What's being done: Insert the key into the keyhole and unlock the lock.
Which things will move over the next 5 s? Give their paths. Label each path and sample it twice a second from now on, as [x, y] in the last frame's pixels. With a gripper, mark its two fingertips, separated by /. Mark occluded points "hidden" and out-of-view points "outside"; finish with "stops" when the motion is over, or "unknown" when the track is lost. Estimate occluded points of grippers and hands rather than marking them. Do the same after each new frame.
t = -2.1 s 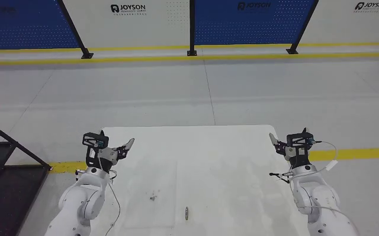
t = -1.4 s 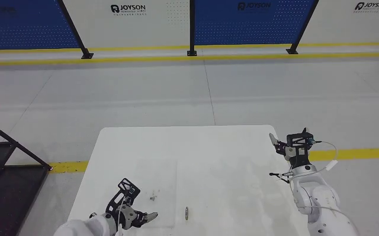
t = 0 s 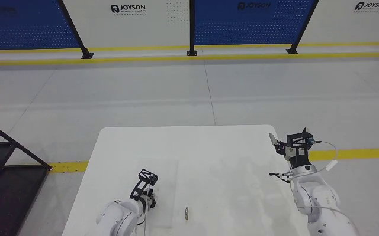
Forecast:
small silver key: hidden hidden [156, 192] [150, 197] [150, 197] [150, 197] [150, 197] [151, 194] [154, 187] [163, 180] [167, 179]
brass padlock: [187, 214] [187, 214] [187, 214] [187, 214] [187, 214] [187, 214] [187, 214] [191, 199] [200, 170] [195, 170] [194, 171]
robot's left gripper: [153, 195]/[153, 195] [153, 188]/[154, 188] [156, 192]/[156, 192] [148, 195]/[148, 196] [148, 195]/[148, 196] [148, 195]/[148, 196] [148, 195]/[148, 196] [148, 195]/[148, 196] [152, 186]/[152, 187] [162, 177]/[162, 177] [163, 177]/[163, 177]
robot's right gripper: [268, 135]/[306, 130] [268, 135]/[306, 130] [268, 135]/[306, 130] [212, 183]/[238, 160] [181, 222]/[200, 189] [180, 226]/[198, 195] [183, 217]/[191, 205] [185, 200]/[186, 199] [199, 168]/[199, 168] [192, 174]/[193, 173] [193, 173]/[193, 173]

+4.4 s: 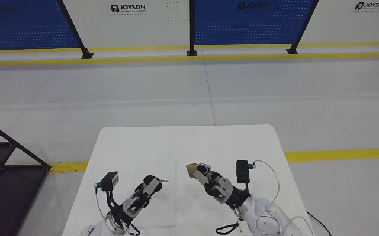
small silver key: [162, 181] [166, 179] [170, 178] [172, 176] [175, 176] [175, 176] [174, 176] [170, 171] [173, 171] stops
robot's left gripper: [158, 178]/[158, 179] [163, 177]/[163, 177] [167, 176]/[166, 176] [169, 174]/[169, 174] [171, 174]/[171, 174] [170, 173]/[170, 173] [169, 173]/[169, 173] [165, 168]/[165, 168] [168, 169]/[168, 169] stops

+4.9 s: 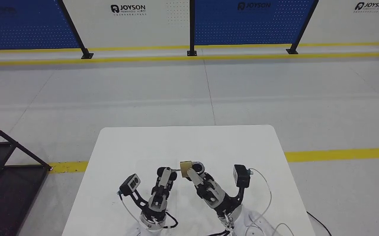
small silver key: [174, 171] [175, 171] [177, 172] [178, 171] [179, 172] [178, 173] [177, 176] [177, 178] stops
robot's left gripper: [168, 168]/[168, 168] [169, 168]/[169, 168] [172, 169]/[172, 169] [173, 164]/[168, 174] [171, 165]/[168, 173] [171, 170]/[171, 171] [172, 173]/[171, 173] [173, 176]/[173, 177] [175, 178]/[175, 178] stops
robot's right gripper: [188, 168]/[188, 168] [187, 169]/[187, 169] [186, 169]/[186, 169] [189, 168]/[189, 167] [189, 169]/[189, 169] [188, 170]/[188, 170] [185, 173]/[185, 172] stops

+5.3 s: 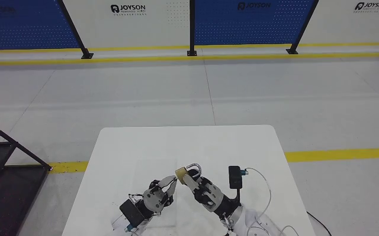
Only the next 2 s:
small silver key: [177, 179] [183, 171] [166, 192] [156, 207] hidden
brass padlock: [187, 174] [192, 166] [171, 185] [157, 199] [160, 194]
robot's left gripper: [176, 179]/[176, 179] [160, 173]/[175, 199] [134, 181]/[136, 209] [120, 173]/[122, 187] [120, 174]/[122, 188]
robot's right gripper: [183, 175]/[183, 175] [189, 167]/[189, 167] [167, 187]/[168, 186] [155, 202]/[156, 202] [148, 201]/[161, 194]

